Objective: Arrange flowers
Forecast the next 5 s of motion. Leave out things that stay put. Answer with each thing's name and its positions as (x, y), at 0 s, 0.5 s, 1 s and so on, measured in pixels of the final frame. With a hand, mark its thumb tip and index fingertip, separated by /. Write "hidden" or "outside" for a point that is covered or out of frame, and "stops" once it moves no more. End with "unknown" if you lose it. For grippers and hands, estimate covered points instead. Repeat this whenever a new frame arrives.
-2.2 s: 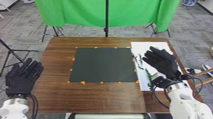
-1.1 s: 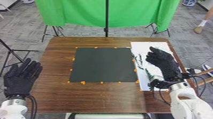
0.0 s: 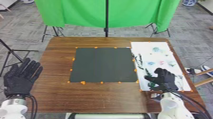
green leafy sprig: (150, 79) (150, 79) (147, 78) (146, 78) (139, 69) (115, 64) (94, 67) (82, 71) (84, 72) stops
left robot hand: (16, 65)/(28, 58) (15, 65)/(28, 59) (15, 65)/(29, 59) (16, 64)/(30, 57) (19, 62)/(33, 56) (16, 62)/(30, 56) (16, 62)/(29, 55) (20, 60)/(33, 54) (21, 60)/(34, 54) (16, 60)/(29, 54) (14, 60)/(28, 54)
right robot hand: (145, 77)/(155, 71) (144, 81)/(154, 75) (148, 81)/(151, 75) (148, 81)/(150, 75) (140, 69)/(144, 65) (115, 63)/(118, 60) (94, 64)/(97, 61) (82, 68)/(85, 63) (83, 68)/(87, 64) (81, 68)/(86, 62) (80, 70)/(85, 63)

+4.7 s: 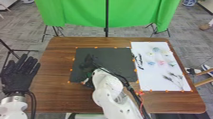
thin branched olive sprig: (175, 80) (175, 80) (175, 80) (175, 80) (175, 80) (175, 80) (175, 80) (167, 74) (157, 67) (147, 59) (113, 62)
left robot hand: (12, 60)/(26, 54) (16, 60)/(29, 54) (20, 60)/(33, 55) (15, 61)/(28, 55) (9, 61)/(23, 55) (9, 61)/(22, 55) (9, 63)/(22, 57) (11, 64)/(24, 58) (12, 64)/(25, 58) (14, 64)/(27, 58) (27, 63)/(39, 58)
right robot hand: (80, 67)/(85, 60) (81, 71)/(85, 65) (82, 76)/(85, 69) (91, 73)/(95, 65) (120, 59)/(127, 53) (163, 64)/(171, 60) (176, 77)/(180, 74) (169, 75)/(173, 72) (159, 69)/(163, 66) (150, 63)/(154, 60) (116, 65)/(120, 61)

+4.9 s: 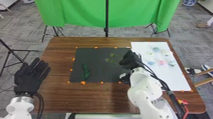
thin branched olive sprig: (116, 60) (99, 69) (98, 71) (97, 72) (98, 72) stops
left robot hand: (26, 63)/(38, 58) (33, 63)/(44, 58) (33, 63)/(44, 59) (31, 64)/(43, 60) (28, 66)/(40, 61) (28, 66)/(40, 61) (28, 67)/(39, 62) (28, 67)/(39, 62) (28, 68)/(40, 63) stops
right robot hand: (119, 63)/(123, 60) (103, 72)/(106, 67) (101, 74)/(105, 69) (102, 74)/(106, 69) (105, 76)/(109, 69) (108, 77)/(112, 70) (114, 70)/(118, 64) (120, 63)/(125, 58) (126, 61)/(132, 55) (133, 60)/(139, 53) (133, 59)/(138, 53)

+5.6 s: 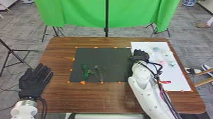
dark green forked sprig: hidden hidden (122, 63) (118, 70) (117, 73) (117, 73) (117, 73) (117, 73) hidden hidden (117, 73)
blue flower: (151, 63) (151, 63) (151, 63) (151, 63) (151, 63) hidden (151, 63) (151, 63) (119, 55) (81, 53) (74, 67)
left robot hand: (30, 68)/(42, 64) (29, 68)/(41, 63) (29, 68)/(41, 63) (29, 68)/(41, 63) (29, 68)/(41, 63) (28, 68)/(40, 63) (28, 68)/(40, 63) (28, 68)/(40, 63) (28, 68)/(39, 63) (29, 66)/(41, 61) (29, 64)/(40, 59)
right robot hand: (132, 59)/(134, 54) (126, 60)/(129, 56) (120, 61)/(124, 57) (116, 67)/(120, 62) (114, 67)/(120, 62) (134, 56)/(138, 51) (150, 61)/(153, 55) (148, 64)/(151, 59) (118, 57)/(119, 50) (81, 55)/(79, 48) (75, 68)/(71, 60)

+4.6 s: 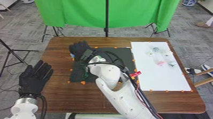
blue flower: (73, 55) (75, 69) (78, 68) (79, 70) (81, 71) stops
pink flower: (161, 63) (161, 63) (161, 63) (161, 63) (161, 63) hidden hidden hidden hidden (84, 55) (84, 57)
left robot hand: (30, 65)/(42, 60) (28, 64)/(40, 59) (28, 63)/(40, 58) (28, 64)/(39, 59) (27, 65)/(39, 60) (27, 66)/(38, 61) (26, 68)/(38, 62) (26, 67)/(38, 62) (29, 64)/(40, 59) (31, 61)/(42, 56) (33, 60)/(43, 54)
right robot hand: (74, 57)/(70, 50) (75, 71)/(71, 63) (79, 70)/(75, 61) (99, 61)/(98, 53) (118, 52)/(121, 45) (132, 55)/(135, 49) (146, 58)/(149, 53) (145, 60)/(147, 55) (119, 59)/(120, 53) (93, 57)/(94, 51) (83, 58)/(83, 51)

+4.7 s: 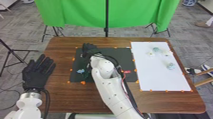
pink flower: (84, 55) (84, 58) (84, 60) stops
pale teal flower: (171, 66) (171, 66) (171, 66) (171, 66) (171, 66) hidden hidden (168, 64) (141, 55) (95, 54) (90, 65)
left robot hand: (32, 60)/(43, 55) (33, 59)/(43, 54) (33, 59)/(44, 53) (33, 59)/(43, 53) (29, 63)/(40, 57) (26, 67)/(38, 61) (25, 69)/(38, 64) (26, 71)/(38, 66) (26, 71)/(38, 66) (28, 68)/(41, 63) (29, 66)/(41, 61)
right robot hand: (83, 57)/(83, 51) (83, 58)/(83, 52) (83, 59)/(83, 52) (84, 59)/(85, 51) (110, 48)/(112, 39) (151, 55)/(155, 47) (165, 63)/(169, 56) (166, 65)/(170, 60) (138, 57)/(142, 50) (95, 56)/(95, 48) (90, 66)/(89, 59)

